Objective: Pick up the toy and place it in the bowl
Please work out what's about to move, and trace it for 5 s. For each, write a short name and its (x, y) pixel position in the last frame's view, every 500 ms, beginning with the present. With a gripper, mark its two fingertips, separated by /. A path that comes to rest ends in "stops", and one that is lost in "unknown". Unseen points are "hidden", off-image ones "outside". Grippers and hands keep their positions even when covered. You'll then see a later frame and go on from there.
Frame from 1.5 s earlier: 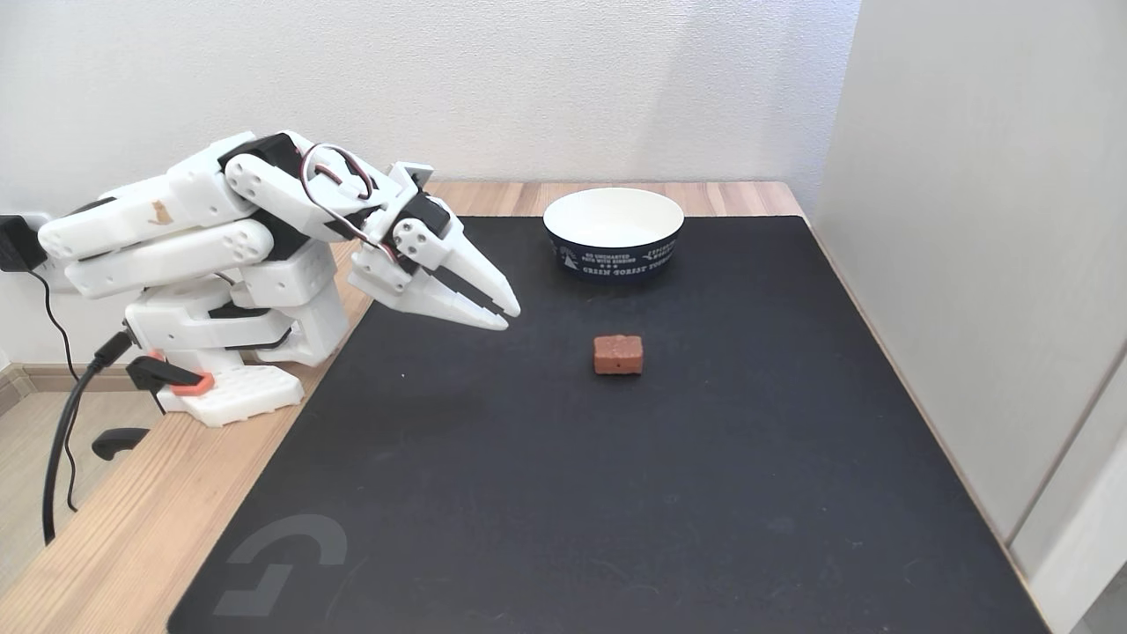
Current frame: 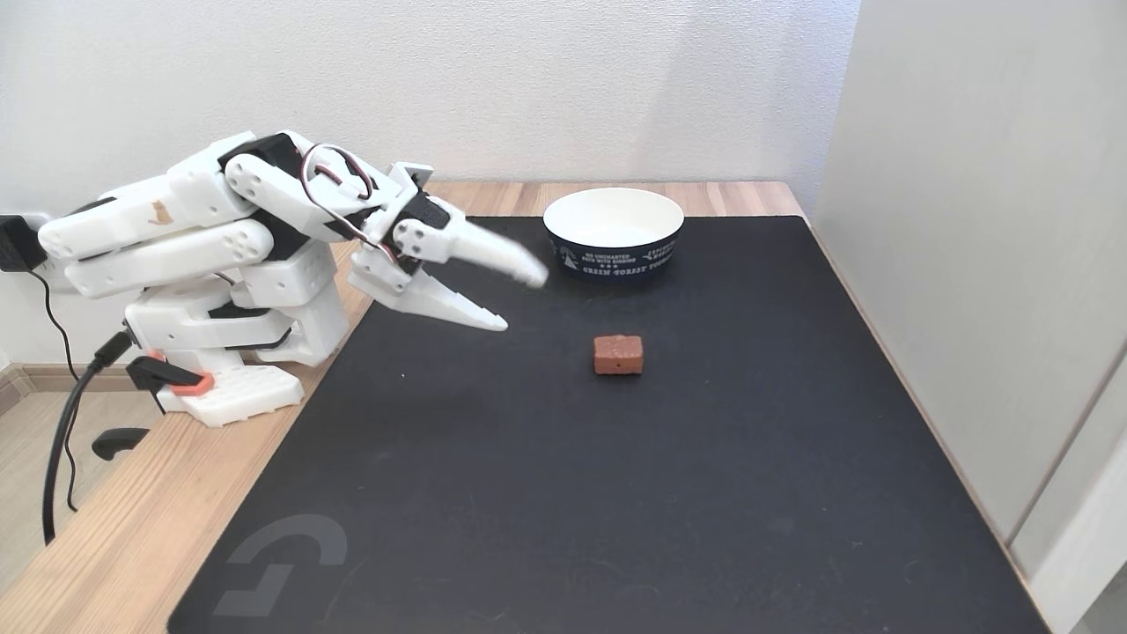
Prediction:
small brown toy chest: (618, 354) (618, 354) (618, 354) (618, 354) (618, 354) (613, 354) (638, 275) (629, 151) (597, 202) (627, 243) (627, 243)
gripper: (514, 328)/(541, 294) (506, 327)/(561, 260) (502, 324)/(582, 285) (550, 325)/(642, 316) (565, 364)/(653, 375) (572, 372)/(591, 374) (614, 310)/(627, 308) (623, 166)/(631, 158) (592, 209)/(604, 199) (601, 177)/(626, 150) (572, 225)/(573, 225)

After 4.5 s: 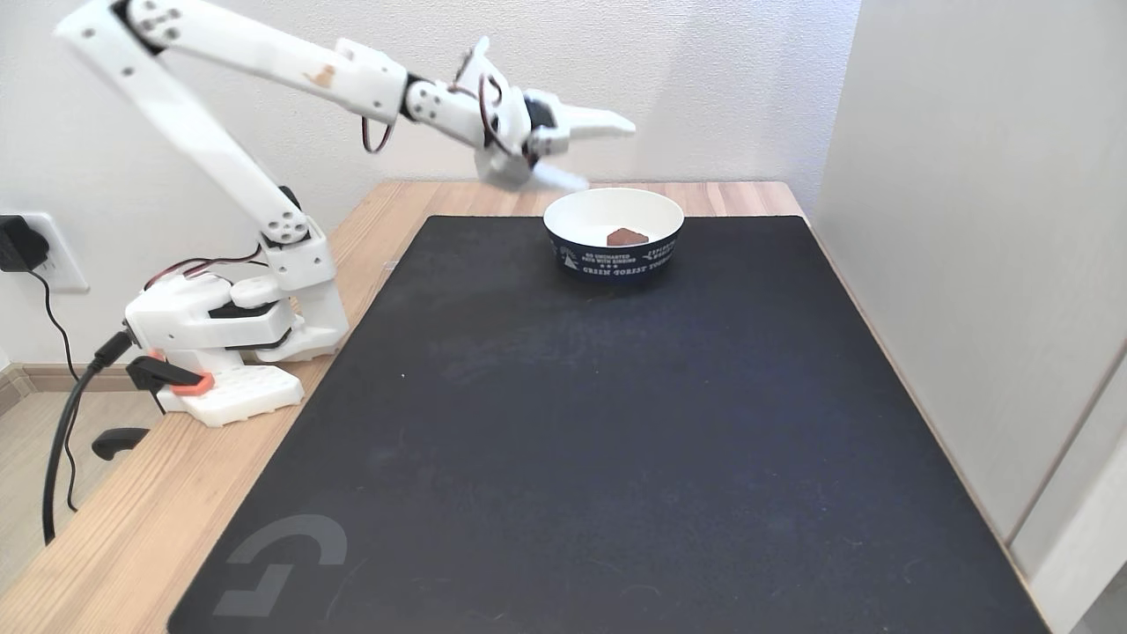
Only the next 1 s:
gripper: (601, 177)/(626, 150) (572, 225)/(573, 225) (511, 323)/(511, 322)

